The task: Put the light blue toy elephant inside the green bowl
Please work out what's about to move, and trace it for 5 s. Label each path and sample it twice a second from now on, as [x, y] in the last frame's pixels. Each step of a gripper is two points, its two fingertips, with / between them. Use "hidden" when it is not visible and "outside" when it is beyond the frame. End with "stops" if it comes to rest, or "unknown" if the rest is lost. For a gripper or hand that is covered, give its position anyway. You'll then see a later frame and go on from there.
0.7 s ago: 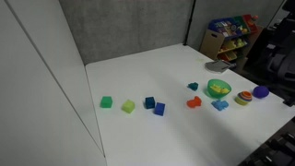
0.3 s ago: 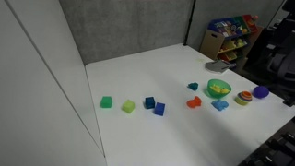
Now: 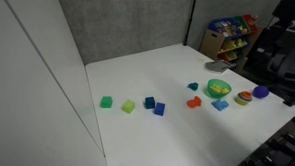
gripper: [265, 50]/[257, 58] [250, 57]/[238, 65] [242, 67]/[229, 73] [239, 80]/[226, 85] [236, 90]/[222, 93] [236, 91]/[222, 94] [235, 95]/[220, 97] [233, 100]/[218, 99] [230, 104]/[216, 102] [226, 104]/[212, 102] [221, 103]/[215, 102]

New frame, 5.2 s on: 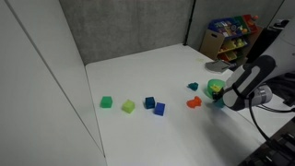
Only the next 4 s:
light blue toy elephant: [220, 104] [218, 100] [214, 94] [217, 84] [218, 86] stops
gripper: [221, 102]/[215, 101] [218, 99]/[213, 99] [214, 93]/[209, 93] [218, 83]/[213, 82] [223, 82]/[215, 81] [224, 81]/[210, 80] [226, 77]/[212, 78] [243, 72]/[227, 74] [265, 59]/[247, 62]

